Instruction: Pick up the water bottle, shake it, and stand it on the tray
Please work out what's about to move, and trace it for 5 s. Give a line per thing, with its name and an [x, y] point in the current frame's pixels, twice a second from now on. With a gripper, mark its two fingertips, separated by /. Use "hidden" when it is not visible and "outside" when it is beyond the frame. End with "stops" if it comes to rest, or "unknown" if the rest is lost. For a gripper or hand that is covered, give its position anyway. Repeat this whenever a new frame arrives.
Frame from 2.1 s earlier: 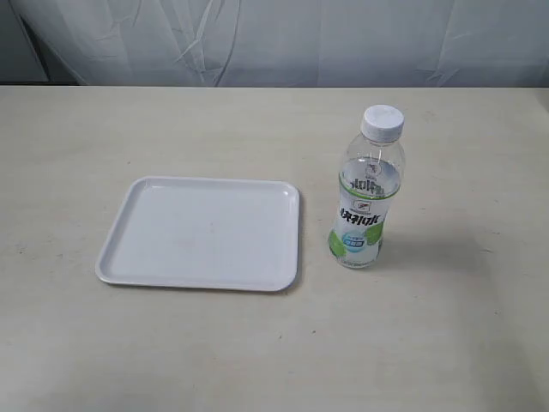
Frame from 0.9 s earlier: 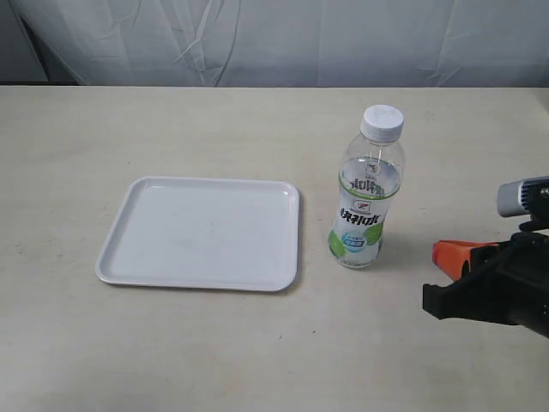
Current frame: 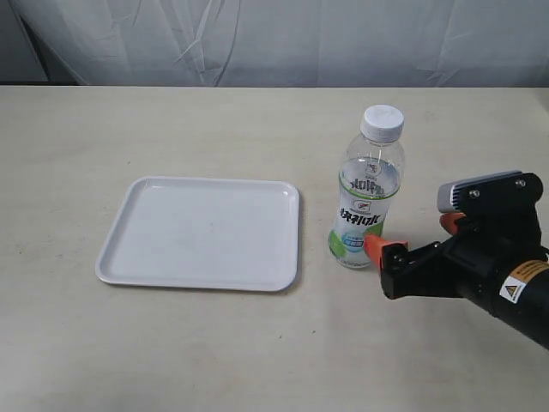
clear water bottle with white cap: [367, 189] [367, 189] [372, 178] [377, 167] [326, 146] [367, 97] [405, 100] [366, 121] [370, 105] [353, 83] [314, 91]
robot's right gripper: [368, 245]/[445, 221] [325, 213]/[395, 187] [333, 212]/[375, 198] [345, 178]/[395, 169] [279, 179]/[331, 150] [312, 125]/[367, 117] [315, 152]/[369, 128] [333, 136]/[388, 131] [305, 152]/[361, 136] [327, 227]/[379, 205] [291, 230]/[343, 204]

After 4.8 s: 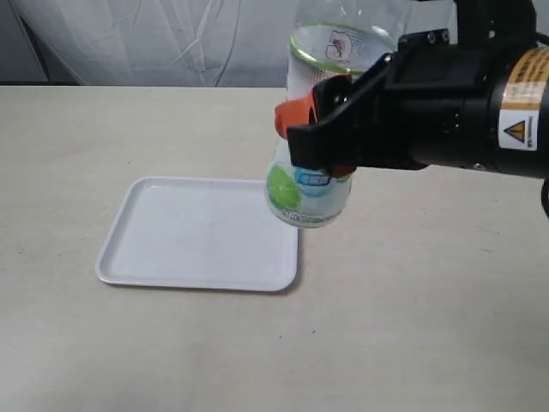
clear water bottle with white cap: [336, 82] [280, 106] [295, 64] [325, 99] [280, 112] [287, 165] [230, 145] [202, 146] [192, 160] [190, 176] [200, 175]
robot's right gripper: [279, 124]/[341, 102] [232, 148]/[293, 126] [240, 106]/[306, 83] [283, 132]/[343, 108] [266, 133]/[329, 115] [250, 160]/[313, 135] [185, 161]/[244, 121] [165, 179]/[208, 147] [161, 201]/[196, 167] [170, 204]/[206, 173] [179, 214]/[225, 181]

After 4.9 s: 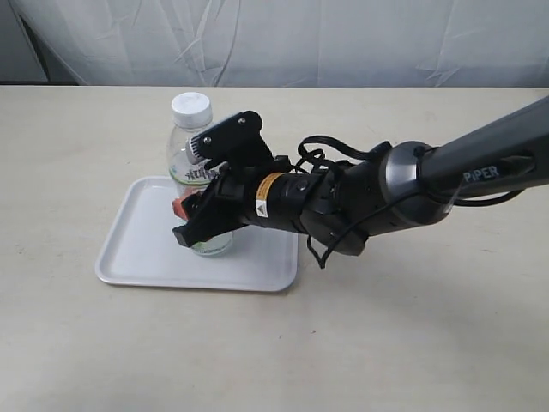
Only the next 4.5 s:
robot's right gripper: [177, 206]/[217, 178] [188, 226]/[247, 182] [255, 235]/[319, 193] [345, 255]/[345, 255] [519, 236]/[519, 236] outside outside outside stops

